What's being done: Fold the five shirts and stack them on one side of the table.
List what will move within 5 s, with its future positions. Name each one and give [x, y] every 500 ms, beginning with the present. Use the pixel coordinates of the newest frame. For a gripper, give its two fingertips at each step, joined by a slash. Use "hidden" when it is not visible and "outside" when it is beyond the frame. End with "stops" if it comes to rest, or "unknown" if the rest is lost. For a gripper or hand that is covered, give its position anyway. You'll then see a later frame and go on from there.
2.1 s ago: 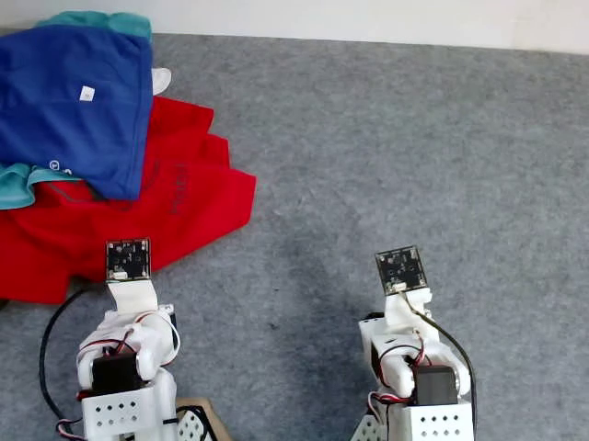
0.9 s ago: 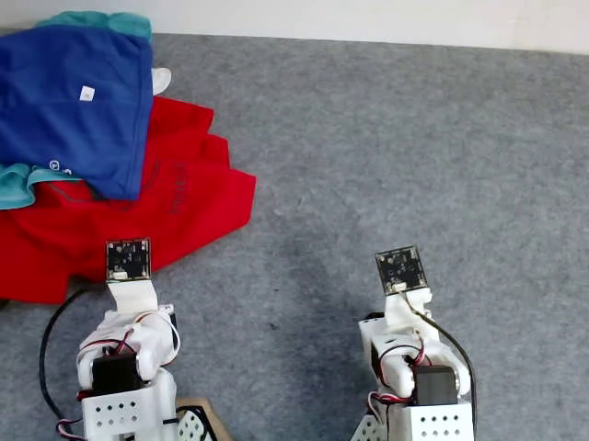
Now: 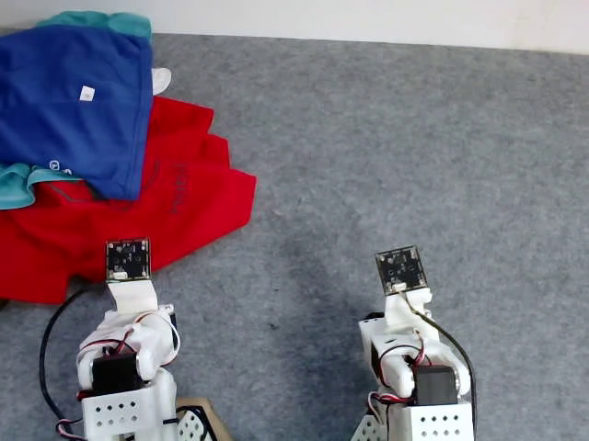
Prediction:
left gripper: [145, 338]/[155, 337] [145, 338]/[155, 337] [147, 338]/[156, 337] [148, 338]/[157, 337] [147, 325]/[156, 325] [131, 299]/[143, 296] [92, 253]/[113, 245] [54, 206]/[82, 193] [31, 186]/[58, 170] [18, 184]/[39, 165] [5, 183]/[19, 160]
right gripper: [393, 342]/[384, 344] [393, 342]/[384, 344] [393, 342]/[384, 344] [393, 342]/[384, 344] [398, 331]/[388, 333] [397, 301]/[384, 303] [387, 242]/[369, 244] [377, 183]/[354, 186] [336, 162]/[310, 166] [274, 165]/[248, 172] [212, 168]/[186, 179]

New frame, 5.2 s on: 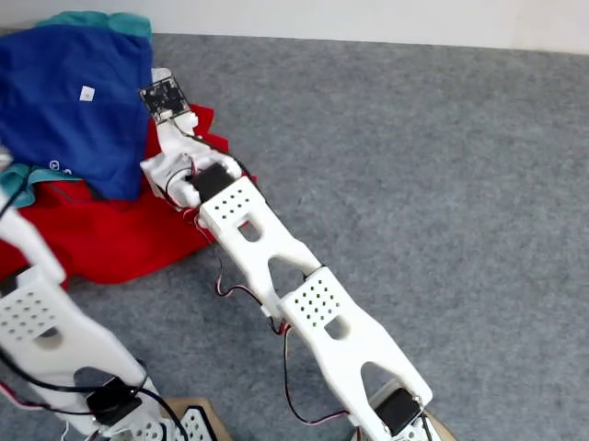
red T-shirt: [118, 204] [117, 203] [114, 203] [111, 203] [107, 203] [107, 203] [117, 199] [158, 182] [252, 172] [299, 171] [307, 172]
dark blue shirt: [74, 106] [74, 107] [72, 108] [65, 110] [58, 111] [54, 113] [60, 114] [67, 114] [69, 115] stops
teal shirt: [68, 105] [68, 105] [68, 104] [66, 104] [65, 103] [65, 103] [68, 106] [74, 113] stops
white shirt: [97, 133] [97, 133] [96, 134] [93, 135] [90, 136] [89, 137] [92, 138] [98, 141] [103, 145] stops
left gripper: [0, 182]/[11, 158] [62, 164]/[86, 146] [89, 157]/[117, 144] [62, 167]/[83, 156] [36, 177]/[49, 169] [28, 183]/[37, 176] [62, 180]/[70, 174] [98, 174]/[106, 168] [99, 173]/[108, 167] [98, 164]/[116, 154] [135, 176]/[164, 174]
right gripper: [187, 169]/[161, 181] [252, 163]/[226, 168] [278, 165]/[253, 167] [244, 178]/[223, 181] [211, 191]/[193, 195] [201, 194]/[187, 199] [237, 175]/[229, 177] [327, 136]/[318, 134] [441, 131]/[433, 128] [496, 131]/[489, 127] [485, 126]/[465, 122]

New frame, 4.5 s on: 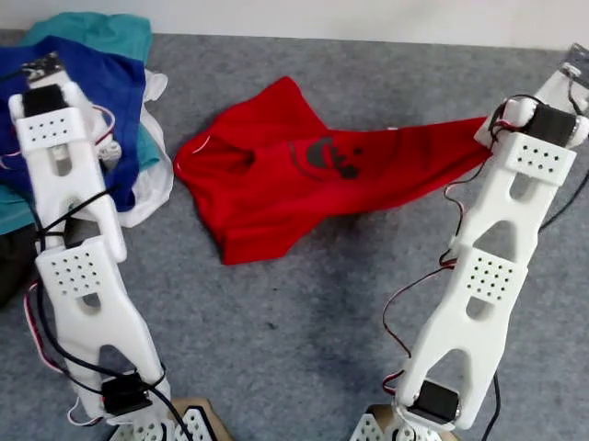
red T-shirt: [299, 171] [307, 172] [313, 173] [313, 173] [313, 173] [313, 173] [311, 174] [296, 181] [281, 187] [280, 186] [270, 178]
left gripper: [98, 164]/[116, 154] [135, 176]/[164, 174] [168, 187]/[205, 192] [180, 195]/[216, 199] [193, 202]/[227, 206] [197, 208]/[228, 212] [199, 209]/[212, 211] [169, 212]/[177, 210] [138, 215]/[146, 211] [139, 218]/[147, 215] [141, 222]/[149, 218]
right gripper: [496, 131]/[489, 127] [485, 126]/[465, 122] [473, 130]/[444, 126] [459, 171]/[430, 168] [445, 211]/[417, 210] [441, 221]/[413, 220] [425, 224]/[412, 223] [417, 232]/[409, 231] [408, 240]/[400, 240] [392, 235]/[384, 236] [388, 184]/[380, 184]

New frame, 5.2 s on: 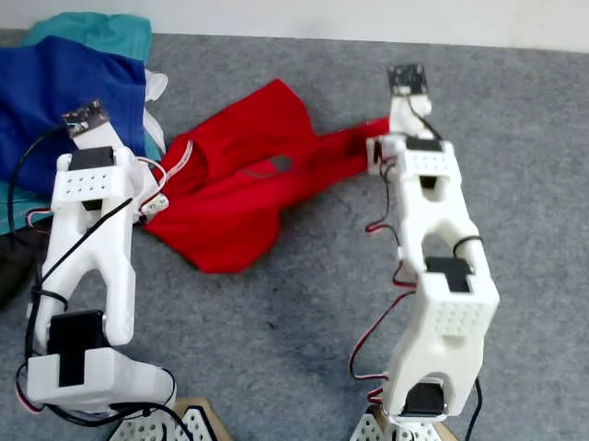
red T-shirt: [264, 174] [263, 170] [263, 166] [264, 167] [264, 167] [264, 167] [273, 169] [285, 171] [290, 174] [291, 182] [300, 193]
left gripper: [142, 223]/[150, 219] [144, 225]/[153, 220] [146, 226]/[154, 222] [145, 228]/[153, 223] [144, 228]/[153, 223] [144, 228]/[153, 223] [148, 228]/[156, 223] [151, 227]/[160, 223] [153, 227]/[162, 222] [152, 227]/[160, 222] [148, 227]/[157, 222]
right gripper: [388, 154]/[380, 154] [387, 126]/[379, 127] [388, 106]/[377, 108] [398, 119]/[372, 124] [393, 123]/[366, 129] [379, 127]/[367, 130] [399, 135]/[390, 137] [427, 145]/[419, 145] [432, 169]/[423, 170] [418, 219]/[408, 221] [431, 273]/[418, 276]

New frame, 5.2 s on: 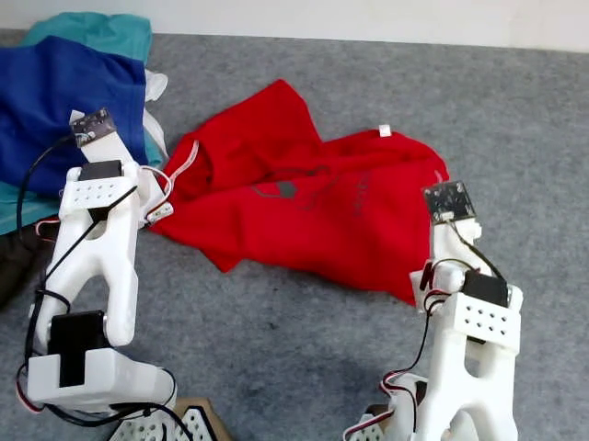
red T-shirt: [303, 197] [303, 197] [302, 197] [301, 197] [300, 197] [300, 197] [300, 197] [299, 198] [296, 200] [294, 201] [291, 201]
left gripper: [147, 227]/[156, 222] [147, 227]/[156, 222] [146, 229]/[179, 215] [157, 249]/[195, 242] [185, 266]/[217, 272] [206, 264]/[233, 273] [215, 264]/[231, 269] [204, 266]/[213, 269] [179, 270]/[188, 272] [158, 273]/[167, 274] [150, 269]/[159, 270]
right gripper: [436, 294]/[422, 298] [435, 279]/[406, 282] [419, 284]/[403, 285] [413, 284]/[405, 285] [413, 284]/[405, 285] [413, 284]/[405, 285] [413, 284]/[405, 285] [413, 284]/[405, 285] [413, 284]/[405, 285] [412, 284]/[404, 285] [405, 284]/[397, 285]

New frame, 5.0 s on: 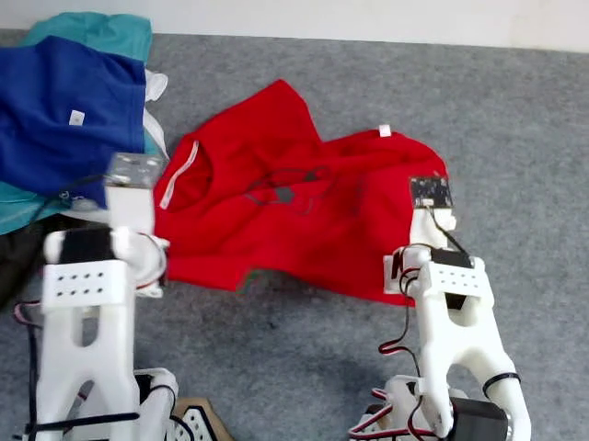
red T-shirt: [291, 201] [288, 202] [288, 203] [288, 205] [288, 204] [288, 203] [280, 194] [258, 177] [258, 186] [259, 195] [260, 200]
left gripper: [150, 269]/[159, 270] [133, 268]/[143, 268] [143, 273]/[152, 274] [142, 271]/[151, 272] [142, 267]/[151, 268] [143, 263]/[152, 264] [112, 219]/[122, 217] [52, 156]/[63, 151] [73, 130]/[84, 124] [94, 103]/[104, 98] [106, 87]/[116, 82]
right gripper: [405, 284]/[397, 285] [390, 290]/[382, 292] [367, 300]/[359, 301] [382, 306]/[361, 311] [379, 308]/[361, 313] [372, 311]/[360, 315] [395, 278]/[386, 283] [431, 223]/[421, 227] [424, 180]/[415, 184] [418, 138]/[409, 141] [414, 112]/[405, 115]

